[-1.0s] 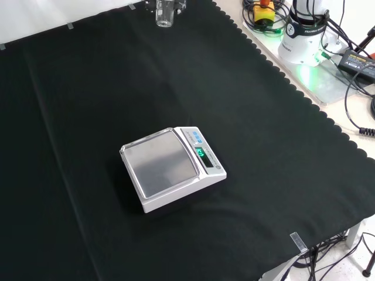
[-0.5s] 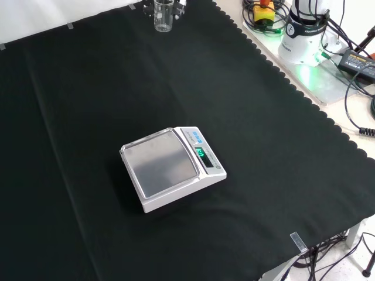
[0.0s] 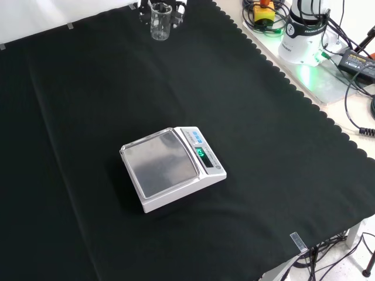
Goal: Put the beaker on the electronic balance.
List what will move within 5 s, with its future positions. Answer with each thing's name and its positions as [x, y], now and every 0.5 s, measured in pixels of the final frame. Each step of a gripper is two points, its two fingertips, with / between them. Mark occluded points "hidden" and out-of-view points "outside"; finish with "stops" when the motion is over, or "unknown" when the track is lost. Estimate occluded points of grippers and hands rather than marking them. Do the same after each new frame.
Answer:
clear glass beaker: [161, 22] [145, 45] [130, 69] [121, 92] [134, 109] [153, 119] [162, 130] [163, 137] [164, 142] [164, 146] [164, 150]
black and white robot gripper: [146, 19]/[175, 22] [131, 44]/[161, 45] [115, 69]/[147, 68] [105, 94]/[138, 90] [118, 112]/[151, 107] [138, 123]/[171, 117] [147, 136]/[179, 127] [147, 143]/[179, 134] [148, 149]/[179, 140] [149, 152]/[179, 143] [149, 156]/[180, 146]

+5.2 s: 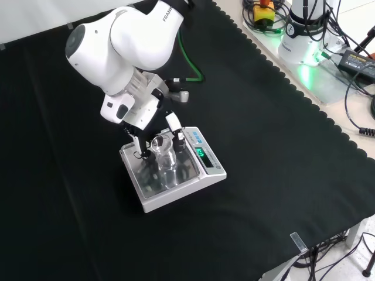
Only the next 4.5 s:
clear glass beaker: [164, 151] [163, 152] [163, 150] [164, 151] [166, 151] [165, 155] [159, 163] stops
black and white robot gripper: [149, 157]/[180, 148] [148, 158]/[179, 148] [148, 157]/[178, 145] [150, 158]/[180, 146] [151, 159]/[181, 147] [146, 162]/[182, 148] [133, 168]/[180, 148] [122, 157]/[181, 134] [119, 123]/[176, 100] [107, 62]/[158, 37]

